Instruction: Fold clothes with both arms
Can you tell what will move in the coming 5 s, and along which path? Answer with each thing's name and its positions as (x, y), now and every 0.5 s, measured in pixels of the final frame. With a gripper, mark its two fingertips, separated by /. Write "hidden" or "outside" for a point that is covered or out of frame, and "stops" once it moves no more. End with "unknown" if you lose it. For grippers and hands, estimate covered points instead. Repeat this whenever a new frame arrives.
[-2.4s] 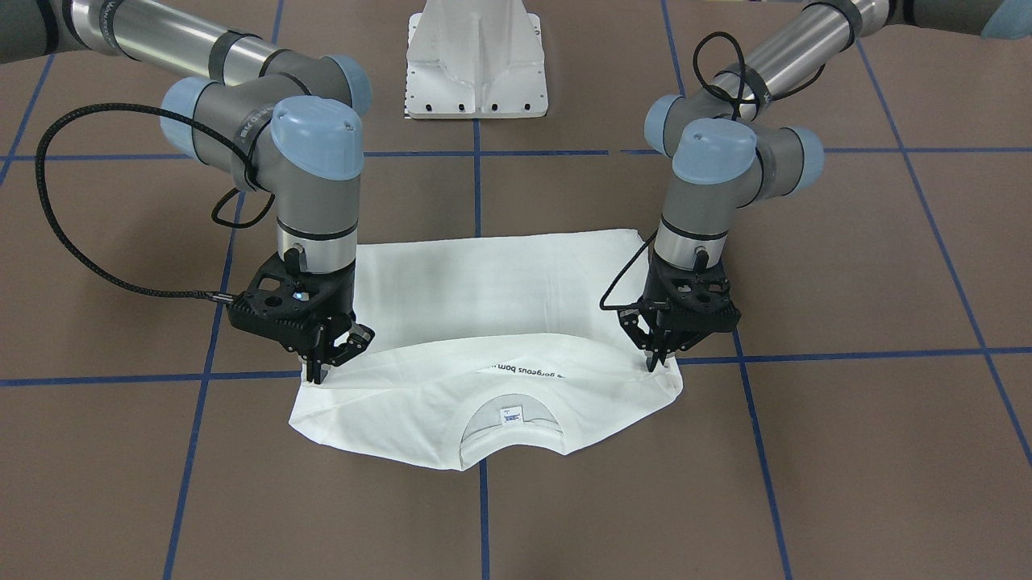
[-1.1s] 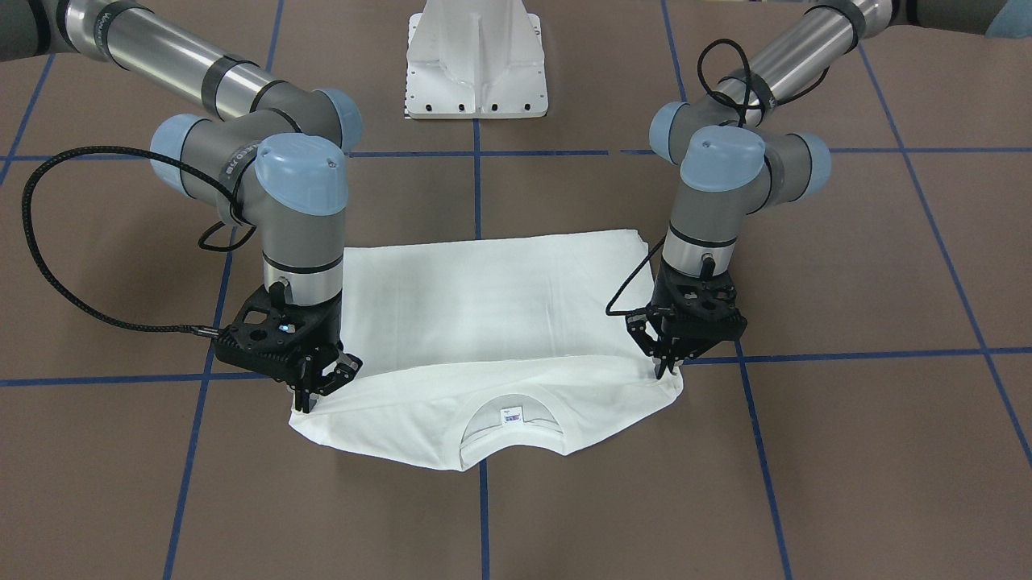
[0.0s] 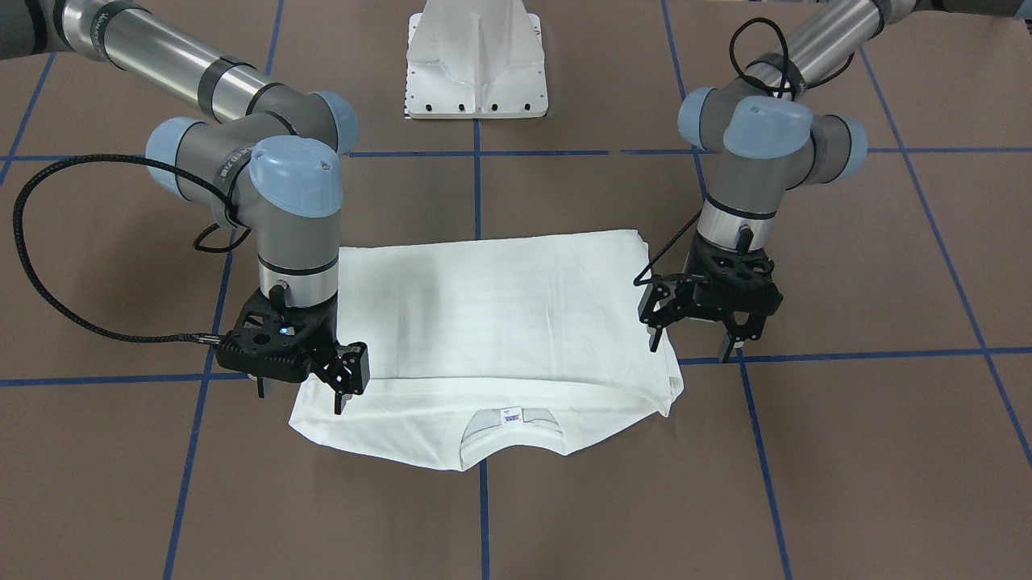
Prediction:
white T-shirt: (492, 346) (492, 346) (492, 346) (492, 346) (519, 341) (548, 347) (579, 385) (609, 422) stops
robot's left gripper: (718, 360)/(654, 349) (697, 295)/(644, 283) (656, 261)/(608, 251) (635, 256)/(615, 253) (650, 237)/(648, 237) (721, 304)/(719, 303) (771, 450)/(769, 450) (804, 504)/(783, 502) (833, 437)/(762, 423) (825, 412)/(759, 403) (823, 409)/(757, 400)
robot's right gripper: (337, 410)/(269, 395) (344, 408)/(275, 394) (349, 404)/(281, 391) (349, 403)/(281, 391) (353, 402)/(285, 390) (358, 398)/(291, 387) (368, 393)/(301, 382) (380, 387)/(315, 375) (450, 395)/(388, 385) (505, 415)/(455, 408) (498, 421)/(460, 417)

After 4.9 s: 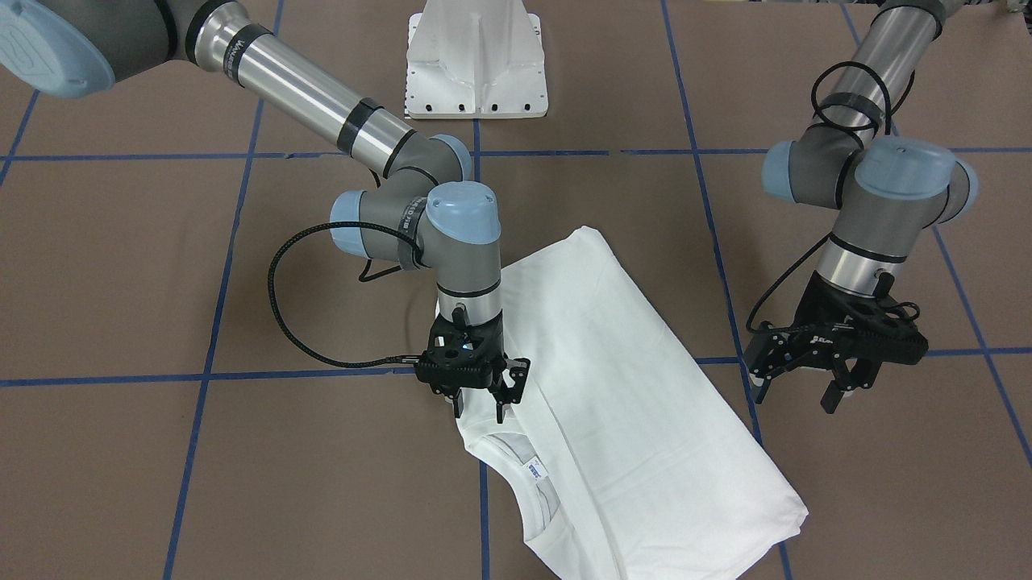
white T-shirt: (609, 422) (609, 422) (609, 422) (609, 422) (609, 422) (608, 421) (587, 410) (542, 387) (504, 367) (499, 366) (495, 365)
robot's right gripper: (501, 421)/(461, 416) (492, 422)/(454, 419) (485, 424)/(448, 420) (483, 422)/(452, 419) (480, 421)/(456, 420) (466, 420)/(464, 420) (447, 398)/(446, 398) (422, 314)/(420, 314) (401, 269)/(399, 269) (388, 271)/(385, 271) (422, 295)/(373, 294)

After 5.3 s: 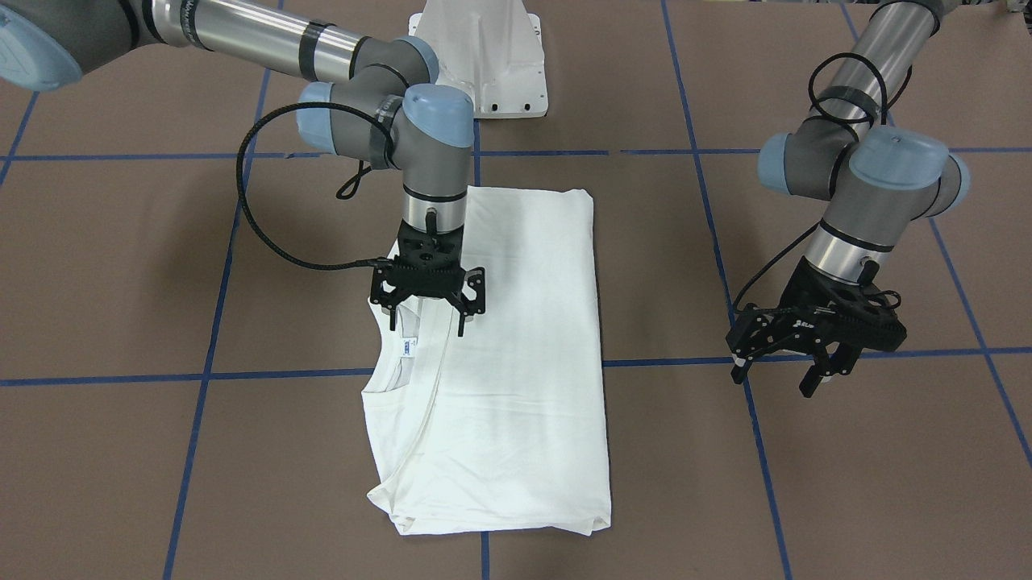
robot's right gripper: (458, 335)/(397, 329) (482, 387)/(421, 377) (457, 398)/(398, 387) (438, 402)/(378, 390) (412, 401)/(353, 390) (326, 405)/(264, 397) (336, 415)/(269, 411) (434, 419)/(369, 412) (451, 417)/(390, 410) (434, 415)/(374, 407) (418, 411)/(359, 403)

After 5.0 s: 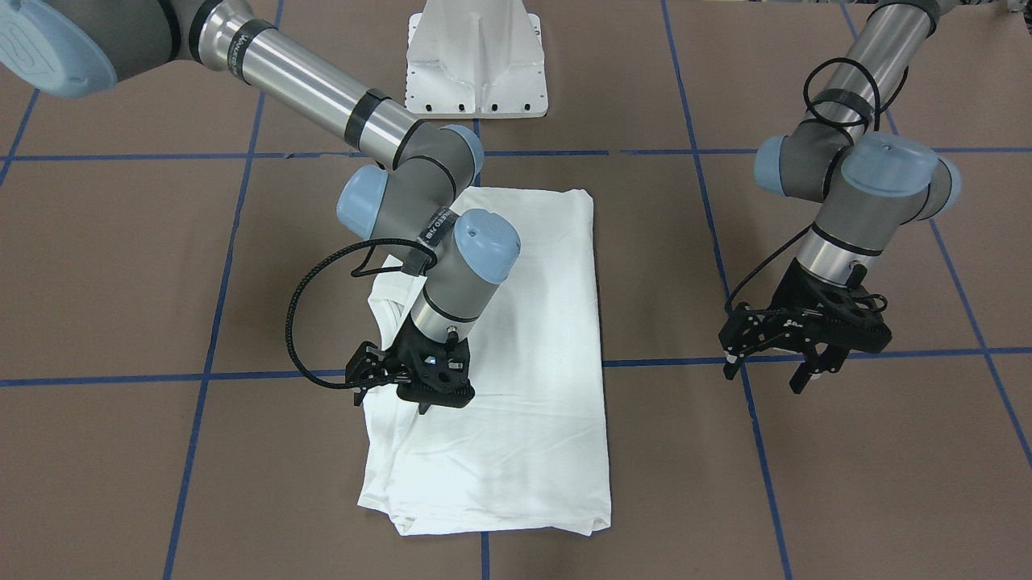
robot's left gripper: (790, 389)/(729, 376) (786, 388)/(724, 375) (783, 388)/(722, 374) (783, 387)/(722, 373) (781, 387)/(720, 373) (780, 387)/(719, 372) (778, 386)/(717, 371) (772, 383)/(712, 369) (772, 383)/(712, 369) (772, 383)/(712, 369) (758, 375)/(699, 360)
robot's right gripper: (417, 410)/(357, 402) (357, 404)/(297, 399) (344, 400)/(280, 397) (433, 340)/(371, 334) (444, 317)/(388, 307) (427, 314)/(372, 302) (438, 326)/(381, 315) (428, 333)/(372, 321) (405, 328)/(350, 316) (347, 311)/(289, 300) (368, 286)/(305, 281)

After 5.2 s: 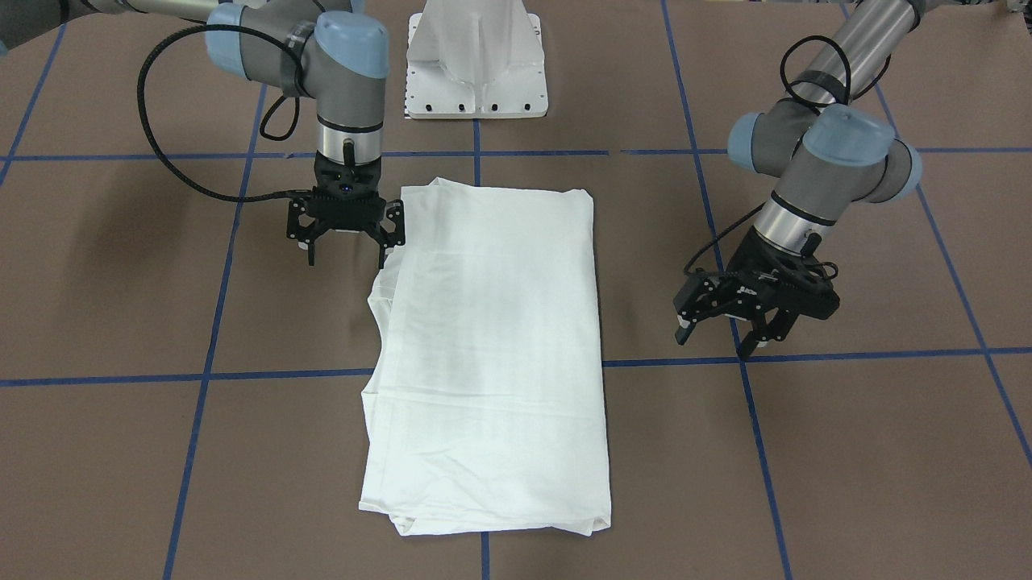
robot's left gripper: (739, 357)/(682, 341) (699, 255)/(650, 238) (666, 227)/(621, 213) (633, 212)/(589, 199) (607, 201)/(565, 188) (590, 200)/(555, 190) (583, 204)/(549, 193) (578, 205)/(554, 197) (564, 200)/(562, 200) stops
robot's right gripper: (379, 267)/(316, 264) (401, 207)/(345, 207) (404, 187)/(354, 189) (399, 186)/(350, 189) (399, 186)/(350, 190) (399, 187)/(350, 190) (399, 187)/(350, 190) (401, 186)/(354, 188) (421, 189)/(380, 185) (439, 191)/(408, 179) (449, 196)/(419, 183)

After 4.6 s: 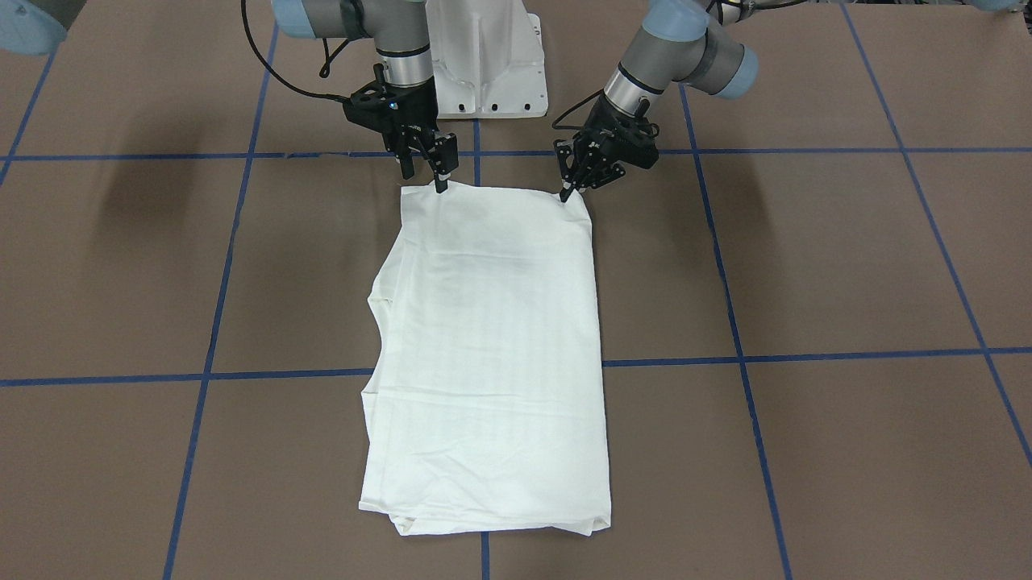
white T-shirt: (492, 364) (492, 364) (492, 364) (492, 364) (492, 364) (492, 364) (491, 358) (488, 317) (484, 276) (483, 255) (486, 270)
robot's left gripper: (563, 201)/(562, 201) (563, 201)/(562, 201) (563, 201)/(562, 201) (563, 201)/(562, 201) (564, 201)/(563, 201) (564, 201)/(563, 201) (564, 202)/(563, 201) (560, 196)/(559, 195) (547, 147)/(545, 147) (541, 61)/(540, 60) (554, 106)/(553, 105)
robot's right gripper: (442, 193)/(411, 180) (450, 196)/(421, 183) (451, 193)/(424, 181) (449, 193)/(429, 184) (449, 193)/(432, 185) (448, 193)/(439, 189) (453, 198)/(452, 198) (440, 194)/(439, 194) (424, 146)/(424, 146) (393, 68)/(392, 68) (391, 106)/(390, 106)

